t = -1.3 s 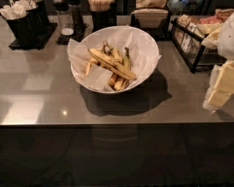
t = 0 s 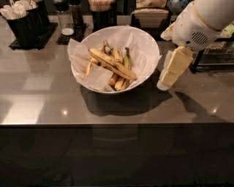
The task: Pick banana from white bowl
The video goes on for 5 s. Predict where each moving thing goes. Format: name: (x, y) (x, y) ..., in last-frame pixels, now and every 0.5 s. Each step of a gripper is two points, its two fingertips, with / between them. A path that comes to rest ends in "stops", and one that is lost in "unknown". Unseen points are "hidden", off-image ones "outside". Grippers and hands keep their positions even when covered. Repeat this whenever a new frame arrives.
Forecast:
robot gripper: (162, 88)/(162, 37) (159, 86)/(163, 36) (147, 80)/(154, 32) (140, 74)/(148, 36) (137, 69)/(143, 41) (132, 67)/(136, 45) (124, 67)/(127, 48) (119, 68)/(122, 51) (116, 72)/(119, 56) (114, 75)/(117, 59) (113, 74)/(116, 61)

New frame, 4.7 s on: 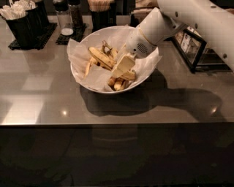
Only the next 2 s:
spotted yellow banana: (111, 65) (110, 64) (113, 61) (128, 51) (146, 48)
robot gripper: (113, 75)/(117, 60) (113, 74)/(116, 61) (117, 70)/(120, 57) (134, 63)/(136, 47) (154, 62)/(156, 43)

